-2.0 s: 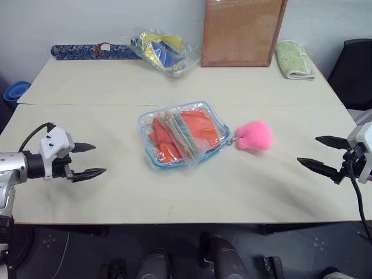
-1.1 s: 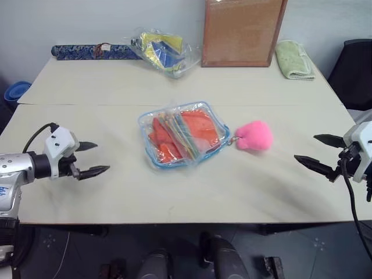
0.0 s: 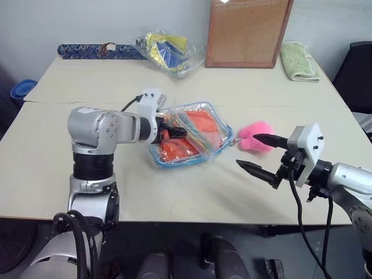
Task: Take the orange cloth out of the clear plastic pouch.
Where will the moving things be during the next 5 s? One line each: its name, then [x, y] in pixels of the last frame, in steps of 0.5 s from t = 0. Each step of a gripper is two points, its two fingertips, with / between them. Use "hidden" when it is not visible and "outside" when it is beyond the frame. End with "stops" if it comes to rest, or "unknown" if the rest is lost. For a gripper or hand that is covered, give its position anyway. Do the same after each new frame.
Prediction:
clear bag of colorful sticks: [192, 133] [196, 133] [196, 133] [189, 132] [90, 134] [56, 153] stops
clear pouch with blue trim: [183, 135] [183, 135] [183, 135] [183, 135] [183, 135] [183, 135] [183, 135] [183, 134] [183, 134] [184, 136] [185, 146]
orange cloth: [183, 135] [183, 135] [183, 135] [183, 135] [183, 135] [183, 135] [183, 135] [183, 135] [184, 134] [184, 136] [185, 146]
pink plush keychain: [254, 136] [254, 136] [254, 136] [254, 136] [254, 136] [254, 136] [254, 136] [254, 136] [254, 136] [253, 138] [250, 147]
left gripper: [178, 128]/[187, 133] [189, 124]/[197, 128] [194, 128]/[199, 132] [184, 126]/[186, 129] [88, 129]/[89, 131] [52, 151]/[54, 154] [74, 137]/[81, 148] [138, 131]/[146, 149] [160, 146]/[163, 158] [172, 159]/[171, 163] [159, 167]/[157, 173]
right gripper: [253, 136]/[236, 160] [253, 141]/[235, 165] [255, 142]/[237, 165] [254, 140]/[235, 164] [234, 135]/[219, 161] [220, 133]/[209, 161] [229, 135]/[217, 161] [241, 137]/[227, 163] [242, 143]/[229, 170] [246, 149]/[233, 177] [252, 156]/[240, 185]

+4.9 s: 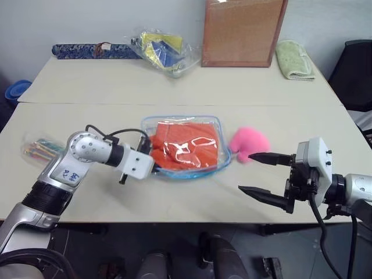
clear pouch with blue trim: [185, 146] [186, 148] [186, 150] [184, 150] [184, 150] [185, 151] [188, 152] [189, 152] [189, 152] [189, 151] [196, 148]
orange cloth: [184, 146] [186, 148] [187, 150] [184, 150] [184, 150] [187, 150] [187, 152] [188, 152] [188, 152] [190, 151] [196, 148]
pink plush keychain: [249, 144] [251, 156] [252, 163] [250, 163] [249, 162] [233, 167] [218, 193] [215, 197] [216, 195] [208, 196] [194, 184]
left gripper: [159, 167]/[158, 171] [159, 169]/[155, 184] [154, 168]/[150, 191] [162, 155]/[159, 180] [166, 148]/[165, 173] [172, 150]/[170, 174] [181, 158]/[176, 182] [203, 180]/[194, 202] [206, 189]/[202, 200] [198, 190]/[196, 197] [184, 180]/[184, 187]
right gripper: [248, 156]/[238, 187] [266, 155]/[249, 177] [282, 157]/[260, 163] [268, 165]/[251, 161] [263, 162]/[257, 162] [243, 167]/[242, 177] [221, 193]/[221, 211] [218, 194]/[218, 224] [246, 175]/[240, 209] [234, 159]/[233, 189] [234, 160]/[236, 181]

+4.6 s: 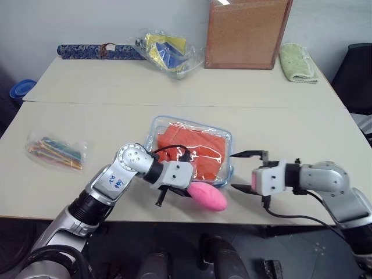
clear pouch with blue trim: [189, 151] [198, 148] [206, 144] [215, 150] [213, 158] [211, 158] [214, 158] [215, 158] [216, 158] [230, 146] [235, 145]
orange cloth: [190, 151] [198, 147] [206, 144] [214, 150] [212, 158] [211, 158] [213, 158] [215, 158] [214, 158] [228, 146] [234, 146]
pink plush keychain: [206, 196] [191, 181] [175, 166] [144, 162] [127, 171] [129, 173] [130, 177] [131, 177] [133, 177] [163, 168] [175, 166]
left gripper: [196, 191]/[195, 196] [181, 178]/[181, 184] [166, 165]/[168, 172] [137, 163]/[139, 169] [115, 168]/[121, 179] [133, 149]/[136, 171] [175, 138]/[170, 163] [180, 155]/[177, 169] [180, 170]/[179, 173] [199, 136]/[200, 139] [210, 145]/[211, 148]
right gripper: [230, 156]/[230, 185] [236, 161]/[237, 180] [242, 166]/[244, 174] [252, 175]/[255, 179] [261, 174]/[263, 189] [258, 164]/[254, 197] [243, 162]/[233, 195] [239, 169]/[228, 201] [237, 171]/[226, 202] [241, 174]/[228, 203] [239, 157]/[227, 170]

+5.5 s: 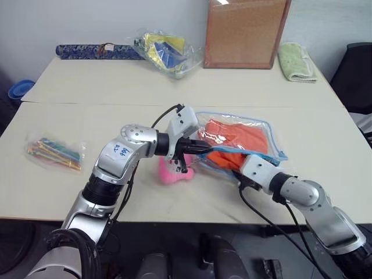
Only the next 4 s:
clear pouch with blue trim: [237, 145] [239, 144] [239, 143] [257, 139] [259, 134] [248, 133] [227, 121] [216, 108] [208, 109]
orange cloth: [233, 145] [233, 142] [238, 150] [234, 188] [228, 185] [225, 190] [253, 193] [309, 163] [306, 159]
pink plush keychain: [176, 166] [178, 167] [181, 165] [179, 159] [189, 147] [193, 138] [190, 136] [196, 144] [193, 144]
left gripper: [213, 147]/[213, 150] [216, 145]/[216, 148] [212, 136]/[213, 139] [207, 125]/[208, 128] [213, 121]/[214, 124] [214, 119]/[215, 122] [188, 117]/[188, 119] [187, 139]/[187, 143] [183, 146]/[184, 156]
right gripper: [241, 155]/[228, 166] [242, 148]/[234, 153] [244, 164]/[240, 168] [241, 200]/[244, 205] [235, 195]/[239, 200] [235, 198]/[239, 203] [263, 200]/[266, 205] [314, 173]/[309, 179] [314, 167]/[303, 181]

